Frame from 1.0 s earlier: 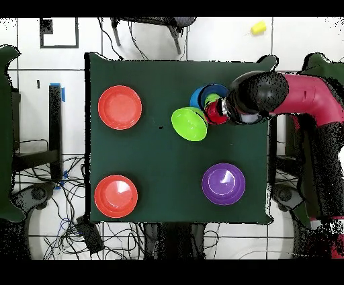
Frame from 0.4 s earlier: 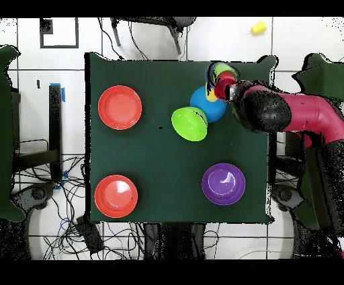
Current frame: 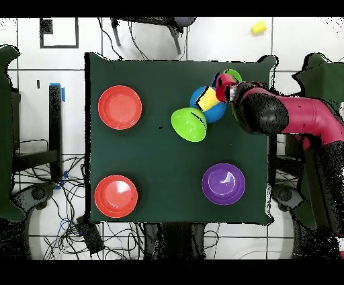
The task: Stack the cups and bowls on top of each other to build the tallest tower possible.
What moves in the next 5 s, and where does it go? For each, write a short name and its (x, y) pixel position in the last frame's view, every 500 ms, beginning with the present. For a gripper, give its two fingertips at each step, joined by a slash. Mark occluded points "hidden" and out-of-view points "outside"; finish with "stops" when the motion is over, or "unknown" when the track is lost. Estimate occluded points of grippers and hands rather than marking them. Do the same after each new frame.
red cup: (226, 92) (223, 95) (217, 98) (210, 102) (197, 108) (193, 110) (187, 105) (183, 103) (185, 102) (187, 103) (188, 102)
green cup: (231, 79) (250, 81) (258, 95) (257, 105) (257, 111) (257, 114) (257, 117) (257, 119) (257, 121) stops
small dark blue bowl: (223, 84) (199, 70) (189, 79) (190, 84) stops
yellow cup: (208, 99) (212, 104) (210, 104) (212, 113) (213, 145) (211, 157) stops
gripper: (236, 84)/(236, 84) (232, 89)/(232, 89) (228, 91)/(228, 91) (218, 98)/(218, 98) (202, 107)/(202, 107) (201, 107)/(201, 107) (197, 109)/(198, 109) (190, 109)/(200, 108) (190, 109)/(200, 108) (194, 110)/(203, 109) (195, 110)/(205, 108)

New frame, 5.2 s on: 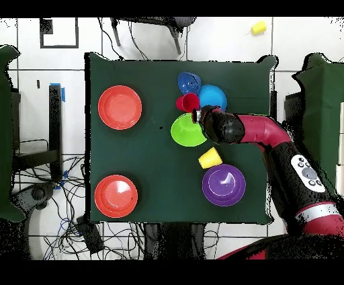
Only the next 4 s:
red cup: (188, 102) (188, 102) (188, 102) (188, 102) (187, 102) (180, 102) stops
gripper: (195, 110)/(205, 108) (196, 109)/(205, 108) (196, 109)/(205, 108) (196, 109)/(206, 108) (201, 110)/(210, 109) (207, 111)/(217, 111) (204, 113)/(213, 113) (199, 112)/(209, 112) (196, 111)/(206, 110)

